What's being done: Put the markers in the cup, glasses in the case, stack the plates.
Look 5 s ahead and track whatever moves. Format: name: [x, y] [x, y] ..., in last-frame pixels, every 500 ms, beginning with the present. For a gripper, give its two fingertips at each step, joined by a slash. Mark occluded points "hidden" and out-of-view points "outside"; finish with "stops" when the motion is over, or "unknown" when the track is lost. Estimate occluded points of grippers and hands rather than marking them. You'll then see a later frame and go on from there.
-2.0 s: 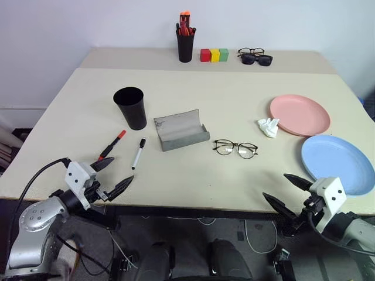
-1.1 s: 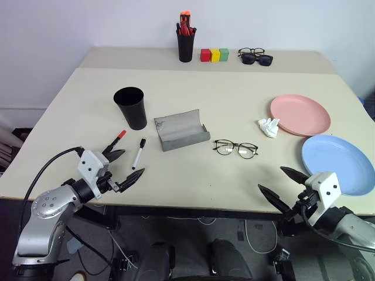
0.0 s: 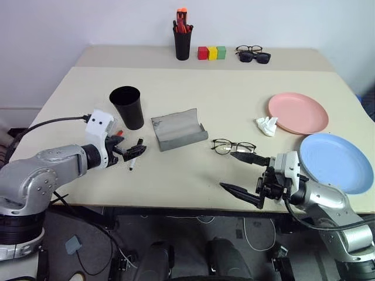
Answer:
white marker with black cap: [139, 153] [139, 153] [140, 154] [150, 145] [167, 85] [127, 63] [124, 73] [129, 80] [121, 102] stops
gray glasses case: [181, 131] [181, 131] [181, 131] [183, 130] [192, 129] stops
left gripper: [124, 138]/[146, 147] [123, 133]/[143, 144] [130, 145]/[144, 150] [150, 139]/[153, 141] [168, 81]/[172, 83] [124, 62]/[129, 63] [122, 71]/[127, 72] [127, 78]/[132, 79] [98, 70]/[118, 71] [89, 114]/[103, 122] [100, 135]/[109, 141]
right gripper: [219, 183]/[230, 153] [217, 183]/[228, 153] [216, 179]/[228, 151] [217, 175]/[230, 148] [218, 159]/[234, 135] [213, 147]/[230, 122] [212, 148]/[229, 124] [210, 142]/[228, 118] [210, 140]/[229, 118] [210, 143]/[227, 121] [214, 147]/[232, 126]

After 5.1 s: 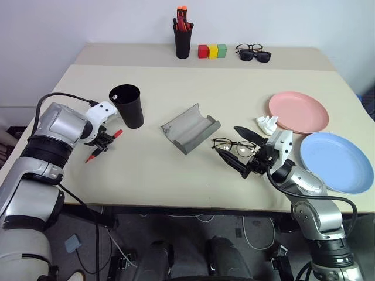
red and black marker: [104, 146] [105, 145] [105, 145] [125, 126] [149, 102] [173, 78] [143, 54] [130, 70] [133, 100] stops
left gripper: [103, 138]/[111, 143] [107, 139]/[116, 145] [105, 138]/[120, 149] [123, 123]/[134, 133] [146, 102]/[154, 109] [170, 82]/[173, 85] [140, 58]/[145, 59] [124, 67]/[133, 68] [129, 77]/[153, 80] [190, 90]/[209, 105] [187, 120]/[203, 133]
right gripper: [215, 148]/[234, 127] [216, 148]/[234, 127] [217, 149]/[234, 127] [216, 152]/[233, 129] [215, 156]/[231, 130] [214, 160]/[229, 131] [217, 140]/[236, 114] [220, 131]/[241, 107] [224, 133]/[245, 112] [239, 145]/[259, 129] [248, 155]/[271, 140]

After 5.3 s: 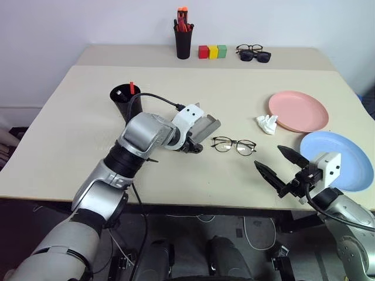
gray glasses case: [192, 129] [189, 128] [193, 128] [199, 129] [202, 128] [201, 125] stops
left gripper: [185, 138]/[199, 150] [187, 142]/[193, 147] [186, 142]/[190, 147] [187, 141]/[191, 146] [188, 138]/[191, 145] [182, 136]/[188, 153] [167, 163]/[171, 183] [174, 155]/[185, 174] [171, 161]/[180, 182] [168, 167]/[176, 189] [167, 166]/[175, 188]
right gripper: [254, 160]/[277, 146] [253, 156]/[277, 140] [249, 153]/[273, 137] [248, 151]/[271, 136] [247, 155]/[271, 139] [248, 161]/[268, 142] [239, 163]/[246, 139] [234, 152]/[236, 128] [233, 152]/[237, 129] [231, 155]/[233, 133] [231, 141]/[232, 138]

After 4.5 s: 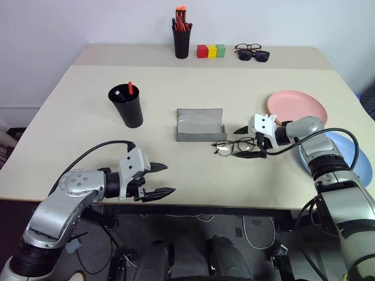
gray glasses case: [201, 125] [200, 124] [200, 124] [198, 124] [197, 124] [198, 124] [200, 125] [202, 126] [206, 126] [207, 126] [210, 129]
thin-framed clear glasses: [235, 146] [233, 145] [241, 135] [214, 121] [196, 115] [196, 120] [199, 125] [202, 131] [204, 130] [206, 131] [208, 132]
left gripper: [168, 167]/[176, 189] [167, 166]/[175, 188] [172, 164]/[180, 186] [168, 165]/[178, 186] [165, 167]/[176, 187] [166, 159]/[177, 177] [182, 123]/[189, 133] [198, 88]/[201, 90] [187, 100]/[190, 102] [186, 101]/[189, 103] [194, 108]/[196, 111]
right gripper: [231, 155]/[233, 133] [231, 141]/[232, 138] [240, 130]/[241, 127] [214, 117]/[214, 114] [196, 111]/[196, 108] [201, 118]/[203, 114] [232, 131]/[241, 121] [262, 143]/[278, 128] [260, 158]/[277, 146] [266, 158]/[284, 146] [267, 157]/[285, 145]

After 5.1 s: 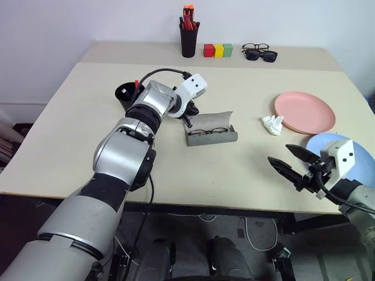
blue plate: [342, 163] [342, 163] [342, 163] [341, 162] [347, 152] [339, 109] [306, 108] [299, 108] stops
crumpled white tissue: [272, 125] [272, 125] [272, 125] [272, 125] [271, 124] [266, 124] [266, 124] [266, 124] [267, 123] [295, 89] [290, 101]
left gripper: [196, 109]/[198, 112] [211, 119]/[213, 122] [227, 128]/[229, 131] [228, 138]/[232, 169] [224, 141]/[229, 170] [216, 138]/[224, 165] [204, 137]/[216, 162] [200, 138]/[212, 162] [195, 139]/[208, 162] [196, 138]/[210, 161] [173, 109]/[195, 127]
right gripper: [267, 157]/[285, 145] [286, 157]/[307, 149] [309, 158]/[334, 155] [307, 165]/[326, 162] [316, 151]/[320, 150] [308, 112]/[315, 109] [280, 108]/[298, 100] [257, 130]/[275, 120] [262, 127]/[271, 124] [290, 94]/[295, 92] [292, 93]/[306, 91]

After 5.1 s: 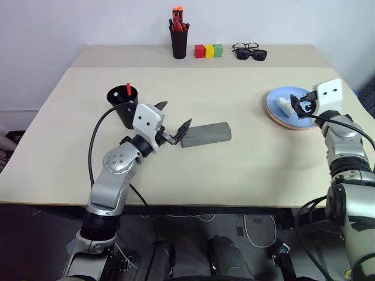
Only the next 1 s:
left gripper: [168, 102]/[192, 118] [145, 125]/[167, 141] [127, 147]/[146, 164]
right gripper: [291, 94]/[308, 93] [297, 130]/[321, 119] [306, 171]/[329, 158]

